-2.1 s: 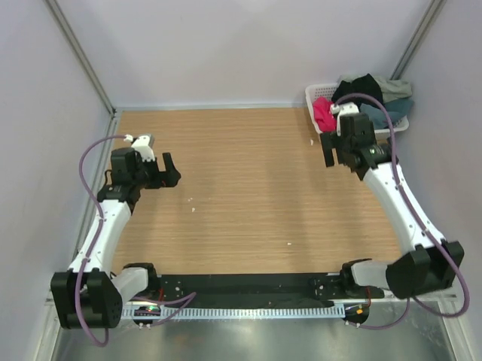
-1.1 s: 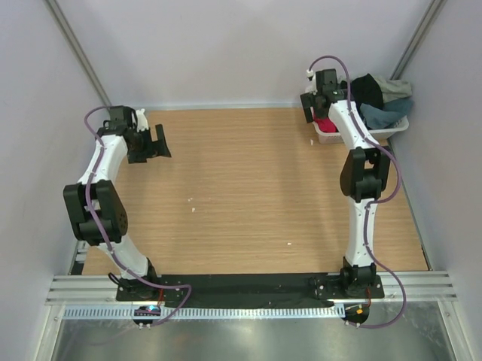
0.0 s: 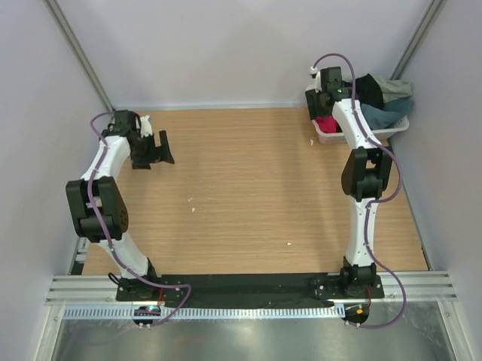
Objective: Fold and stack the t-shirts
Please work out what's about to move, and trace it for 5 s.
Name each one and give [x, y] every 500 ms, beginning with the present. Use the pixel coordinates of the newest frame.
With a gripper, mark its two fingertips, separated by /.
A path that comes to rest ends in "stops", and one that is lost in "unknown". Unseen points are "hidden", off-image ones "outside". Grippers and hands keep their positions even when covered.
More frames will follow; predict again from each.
red t-shirt: [325, 114] [325, 116] [326, 116] [330, 105] [334, 93] [294, 129] [267, 210] [267, 210] [267, 210] [267, 210] [260, 205]
robot's left gripper: [152, 167]/[173, 162] [153, 168]/[174, 163] [157, 168]/[179, 164] [158, 168]/[179, 164] [143, 136]/[168, 134] [149, 135]/[172, 131] [172, 162]/[189, 161] [196, 172]/[210, 171] [213, 183]/[224, 182] [224, 190]/[233, 190] [222, 189]/[223, 189]
robot's right gripper: [315, 117]/[331, 113] [320, 117]/[326, 116] [323, 118]/[328, 117] [326, 116]/[326, 116] [347, 58]/[347, 58] [336, 49]/[366, 33] [293, 155]/[309, 139] [270, 168]/[283, 155] [277, 152]/[293, 139] [289, 134]/[307, 123] [301, 136]/[320, 126]

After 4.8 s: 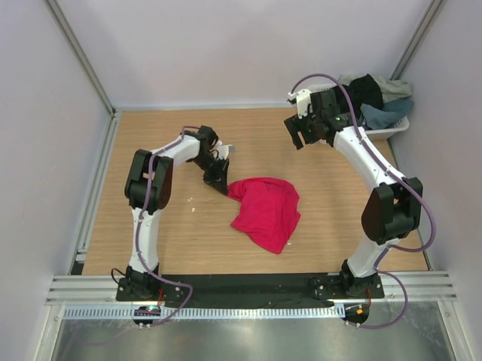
red t-shirt: [267, 210] [248, 199] [247, 203] [245, 207] [245, 210] [245, 210] [245, 210] [245, 210] [245, 201] [246, 175] [248, 173]
robot's left gripper: [226, 194]/[227, 194] [220, 150]/[220, 150] [214, 118]/[214, 118] [258, 173]/[258, 173] [213, 170]/[230, 188] [192, 169]/[209, 179] [202, 166]/[217, 173] [203, 172]/[218, 178] [210, 177]/[212, 178] [207, 162]/[207, 162] [178, 144]/[189, 153]
robot's right gripper: [295, 142]/[313, 132] [312, 122]/[333, 111] [322, 116]/[346, 105] [332, 135]/[356, 127] [316, 145]/[336, 138] [295, 170]/[311, 166] [289, 191]/[301, 186] [288, 205]/[297, 201] [288, 198]/[288, 198] [294, 160]/[294, 160] [310, 135]/[310, 135]

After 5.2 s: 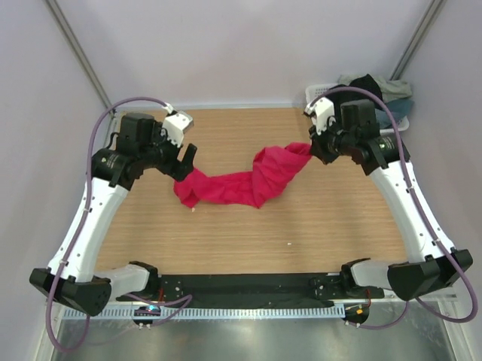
red t-shirt: [249, 179] [254, 195] [254, 196] [254, 196] [253, 194] [249, 190] [243, 184] [242, 195] [245, 202] stops
robot's left gripper: [173, 153]/[193, 168] [187, 182]/[204, 189] [194, 169]/[209, 175] [197, 176]/[209, 180] [204, 189]/[204, 189] [197, 125]/[198, 125] [183, 133]/[183, 133] [196, 167]/[196, 167] [198, 175]/[198, 175] stops
robot's right gripper: [311, 151]/[311, 151] [307, 174]/[307, 174] [310, 174]/[310, 174] [310, 174]/[310, 174] [311, 175]/[311, 175] [318, 135]/[318, 135] [324, 144]/[324, 144] [308, 158]/[318, 151] [259, 184]/[266, 176] [255, 181]/[262, 174] [256, 193]/[261, 188]

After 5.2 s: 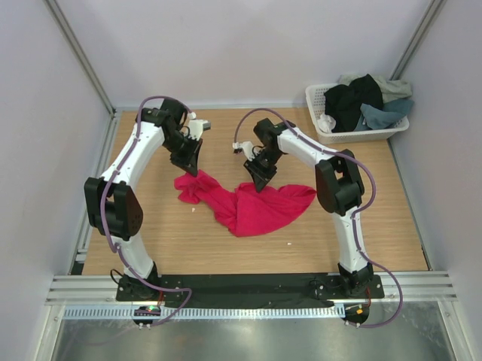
red t-shirt: [246, 204] [248, 208] [249, 211] [249, 213] [249, 213] [249, 209] [249, 193] [249, 183] [250, 184] [248, 185] [243, 186]
robot's left gripper: [197, 175]/[197, 175] [197, 172]/[197, 172] [196, 168]/[197, 168] [194, 173]/[195, 173] [194, 173]/[194, 173] [193, 172]/[194, 172] [185, 153]/[185, 153] [186, 158]/[186, 158] [185, 166]/[187, 166] [184, 165]/[187, 166] [181, 165]/[186, 166]
robot's right gripper: [257, 192]/[259, 190] [258, 199]/[258, 199] [281, 242]/[281, 228] [267, 201]/[272, 189] [279, 198]/[285, 186] [292, 199]/[292, 199] [316, 165]/[317, 164] [293, 176]/[298, 171] [273, 178]/[278, 173] [274, 182]/[274, 182] [252, 202]/[252, 202]

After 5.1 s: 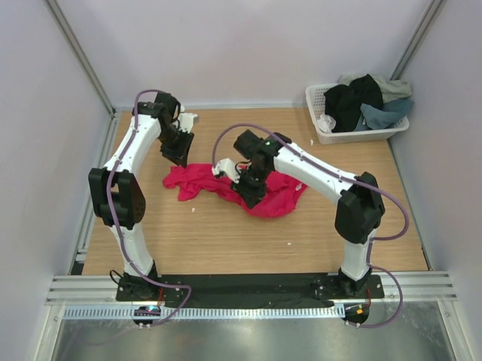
red t-shirt: [242, 187] [246, 191] [250, 192] [250, 192] [251, 191] [253, 190] stops
robot's left gripper: [181, 165]/[186, 166] [180, 164]/[187, 167] [177, 166]/[185, 168] [175, 166]/[183, 168] [175, 165]/[183, 168] [175, 166]/[184, 169] [171, 172]/[179, 174] [172, 166]/[176, 166] [151, 156]/[164, 155] [156, 169]/[164, 164] [158, 171]/[165, 166]
robot's right gripper: [250, 207]/[250, 205] [276, 182]/[279, 177] [284, 190]/[287, 185] [285, 189]/[288, 184] [286, 187]/[286, 187] [284, 145]/[284, 145] [281, 149]/[281, 149] stops

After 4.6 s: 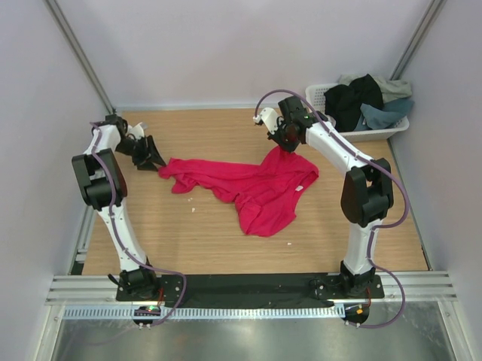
red t-shirt: [252, 187] [252, 187] [252, 187] [252, 187] [252, 187] [252, 187] [252, 187] [252, 187] [252, 187] [252, 182] [280, 167]
robot's left gripper: [159, 170]/[166, 165] [157, 171]/[164, 167] [159, 171]/[163, 169] [161, 169]/[161, 169] [154, 163]/[160, 160] [155, 171]/[162, 167] [157, 171]/[163, 167] [158, 172]/[164, 168] [163, 170]/[163, 169] [157, 156]/[157, 156] [141, 115]/[141, 115]
robot's right gripper: [284, 149]/[284, 149] [284, 149]/[284, 149] [284, 149]/[284, 149] [284, 149]/[284, 149] [286, 148]/[286, 148] [287, 150]/[287, 150] [288, 150]/[288, 150] [288, 150]/[288, 150] [288, 150]/[288, 150] [298, 138]/[298, 138] [342, 99]/[342, 99]

